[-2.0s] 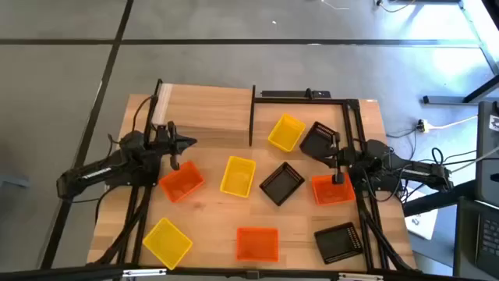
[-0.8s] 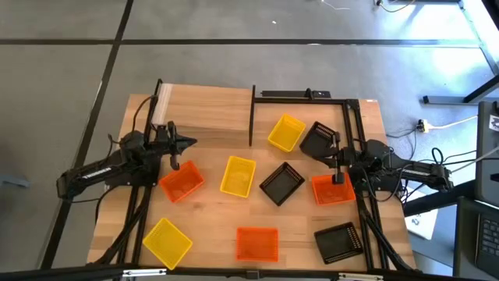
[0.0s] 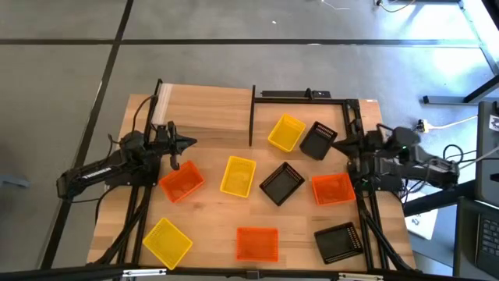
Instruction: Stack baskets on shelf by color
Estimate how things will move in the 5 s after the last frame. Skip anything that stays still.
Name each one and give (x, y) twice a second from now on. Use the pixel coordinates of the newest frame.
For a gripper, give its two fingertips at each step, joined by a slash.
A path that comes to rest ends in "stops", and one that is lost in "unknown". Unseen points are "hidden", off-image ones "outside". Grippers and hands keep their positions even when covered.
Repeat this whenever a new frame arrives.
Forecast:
black plastic basket: (282, 183) (282, 183) (282, 183) (282, 183) (282, 183) (282, 183) (281, 183) (279, 181) (271, 168) (259, 149) (247, 128)
robot's right gripper: (330, 144)/(330, 144) (329, 143)/(329, 143) (317, 164)/(317, 164) (307, 193)/(307, 193) (294, 194)/(291, 189) (293, 196)/(291, 191) (292, 195)/(290, 190) (281, 195)/(281, 194) (270, 183)/(270, 183) (260, 163)/(260, 163) (251, 136)/(251, 136)

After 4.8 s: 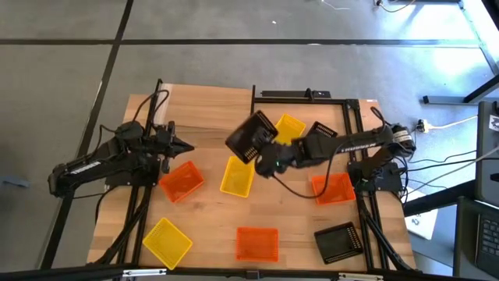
black plastic basket: (252, 137) (241, 116) (241, 112) (240, 108) (240, 106) (239, 106) (237, 106) (236, 107) stops
robot's right gripper: (255, 146)/(255, 146) (247, 126)/(247, 126) (247, 117)/(247, 117) (247, 116)/(247, 116) (246, 116)/(245, 115) stops

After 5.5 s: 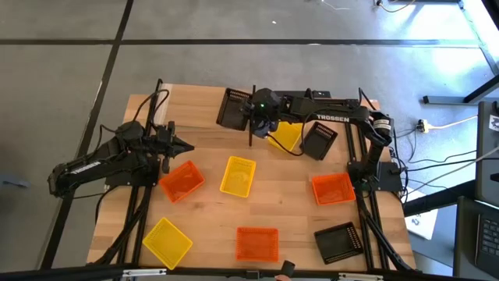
robot's left gripper: (194, 148)/(194, 148) (194, 148)/(194, 148) (194, 148)/(194, 148) (194, 148)/(194, 148) (194, 148)/(194, 148) (194, 148)/(194, 148) (194, 149)/(194, 149) (186, 162)/(186, 162) (171, 153)/(171, 153) (182, 143)/(182, 143) (187, 144)/(187, 144)
robot's right gripper: (247, 116)/(244, 115) (245, 115)/(243, 114) (244, 117)/(242, 115) (243, 117)/(240, 114) (245, 113)/(242, 110) (246, 112)/(242, 109) (248, 115)/(244, 112) (248, 150)/(246, 146) (265, 196)/(265, 190) (283, 215)/(283, 208) (288, 218)/(288, 212)

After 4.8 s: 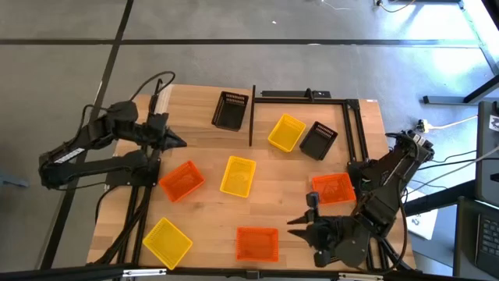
robot's left gripper: (187, 144)/(187, 144) (187, 144)/(187, 144) (188, 139)/(188, 139) (189, 137)/(189, 137) (188, 145)/(188, 145) (184, 163)/(184, 163) (188, 170)/(191, 173) (196, 183)/(199, 186) (198, 186)/(200, 189) (192, 185)/(195, 188) (193, 189)/(195, 191)
robot's right gripper: (288, 229)/(287, 222) (291, 187)/(291, 186) (306, 142)/(306, 142) (304, 154)/(304, 154) (300, 158)/(300, 158) (299, 153)/(299, 153) stops

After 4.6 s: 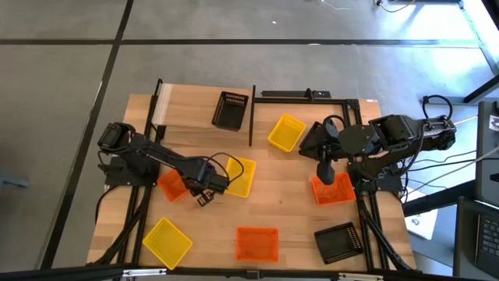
orange plastic basket: (179, 181) (179, 184) (186, 173) (197, 155) (197, 133) (196, 111) (202, 106) stops
robot's left gripper: (193, 185)/(195, 189) (194, 190)/(194, 191) (192, 189)/(192, 189) (211, 154)/(211, 154) (204, 110)/(204, 110) (210, 105)/(210, 105) (219, 103)/(220, 103) (216, 100)/(218, 100) (214, 98)/(216, 99) (217, 135)/(218, 137) (214, 154)/(215, 157)
robot's right gripper: (299, 153)/(299, 153) (299, 153)/(299, 153) (299, 153)/(299, 153) (299, 147)/(299, 147) (299, 147)/(299, 147) (299, 145)/(299, 145) (299, 145)/(299, 145) (299, 145)/(299, 145) (278, 148)/(278, 148) (243, 149)/(243, 149) (233, 138)/(233, 138)

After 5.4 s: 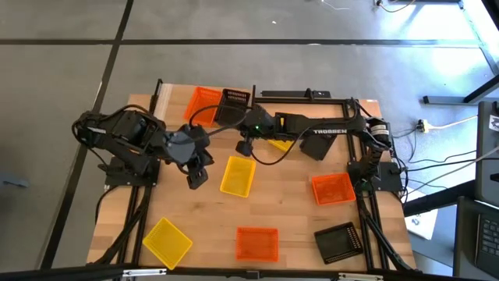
robot's left gripper: (213, 160)/(214, 162) (187, 182)/(188, 184) (169, 210)/(169, 213) (172, 231)/(172, 234) (173, 232)/(172, 235) (174, 231)/(174, 233) (173, 224)/(173, 227) (174, 225)/(173, 228) (172, 228)/(171, 232) (172, 231)/(170, 234) (174, 233)/(173, 236)
robot's right gripper: (236, 129)/(236, 129) (240, 146)/(240, 146) (263, 151)/(263, 151) (265, 157)/(265, 157) (264, 153)/(264, 153) stops

